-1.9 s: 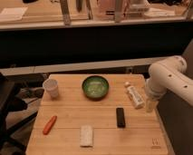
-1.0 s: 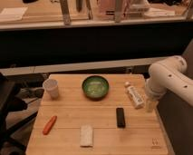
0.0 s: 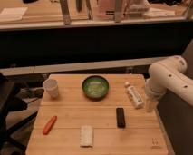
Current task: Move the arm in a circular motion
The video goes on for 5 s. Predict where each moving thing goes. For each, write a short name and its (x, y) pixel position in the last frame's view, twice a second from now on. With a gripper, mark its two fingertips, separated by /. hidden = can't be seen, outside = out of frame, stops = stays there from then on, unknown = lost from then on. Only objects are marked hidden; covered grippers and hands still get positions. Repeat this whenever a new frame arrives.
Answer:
robot's right gripper: (149, 111)/(143, 89) (143, 113)/(136, 91) (137, 115)/(130, 93) (131, 115)/(123, 93) (123, 115)/(114, 93) (117, 114)/(107, 93) (110, 113)/(101, 92) (105, 110)/(96, 90) (103, 104)/(94, 85) (101, 101)/(93, 83) (101, 99)/(93, 80)

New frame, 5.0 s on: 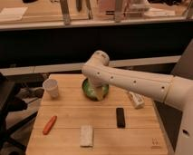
robot's right gripper: (101, 99)/(93, 80) (101, 97)/(94, 79) (103, 97)/(96, 78) (107, 97)/(100, 78) (111, 98)/(105, 79) (117, 101)/(111, 82) (120, 106)/(113, 86) (119, 108)/(111, 89) (117, 111)/(106, 92) (115, 112)/(103, 93) (112, 112)/(100, 93)

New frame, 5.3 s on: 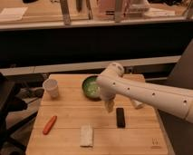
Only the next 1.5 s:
robot's right gripper: (110, 111)/(98, 93) (109, 109)/(97, 91) (111, 108)/(99, 90) (112, 108)/(101, 90)

